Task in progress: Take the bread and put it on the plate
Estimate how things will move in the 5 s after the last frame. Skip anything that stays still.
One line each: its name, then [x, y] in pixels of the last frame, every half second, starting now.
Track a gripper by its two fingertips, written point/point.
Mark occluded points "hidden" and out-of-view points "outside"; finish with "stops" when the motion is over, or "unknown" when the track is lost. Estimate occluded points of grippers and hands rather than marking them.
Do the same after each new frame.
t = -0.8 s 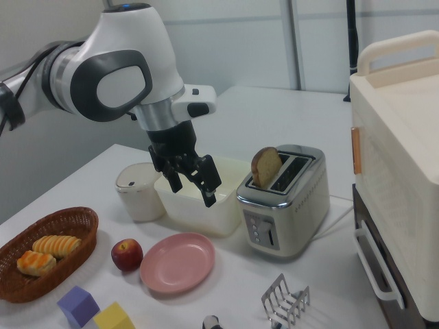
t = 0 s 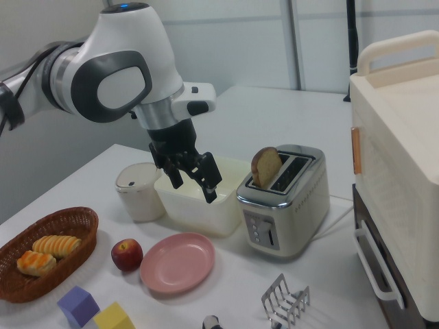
slice of bread: [269, 177] [269, 177] [269, 177] [269, 177] [269, 177] [269, 177] [269, 177] [271, 177] [271, 176] [264, 160] [256, 144]
gripper: [212, 200]/[181, 188] [217, 202]/[186, 190] [230, 189]/[199, 179] [252, 177]/[221, 168] [264, 161]/[233, 155] [260, 164]/[230, 162] [273, 165]/[243, 164] [273, 173]/[252, 172] [266, 173]/[262, 173] [269, 161]/[265, 161] [259, 143]/[255, 143]

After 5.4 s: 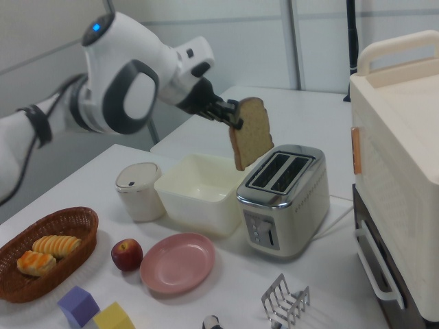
slice of bread: [251, 133] [200, 170] [156, 205] [165, 228] [177, 240] [175, 246] [172, 253] [170, 259] [171, 261] [173, 262] [175, 263]
gripper: [240, 126]/[236, 126] [187, 154]/[183, 154] [150, 193]/[147, 192] [161, 216]/[158, 215] [176, 227]/[173, 226] [174, 232]/[170, 232] [174, 232]/[169, 232] [185, 229]/[158, 227] [188, 230]/[160, 227] [202, 193]/[175, 187] [196, 181]/[168, 167]

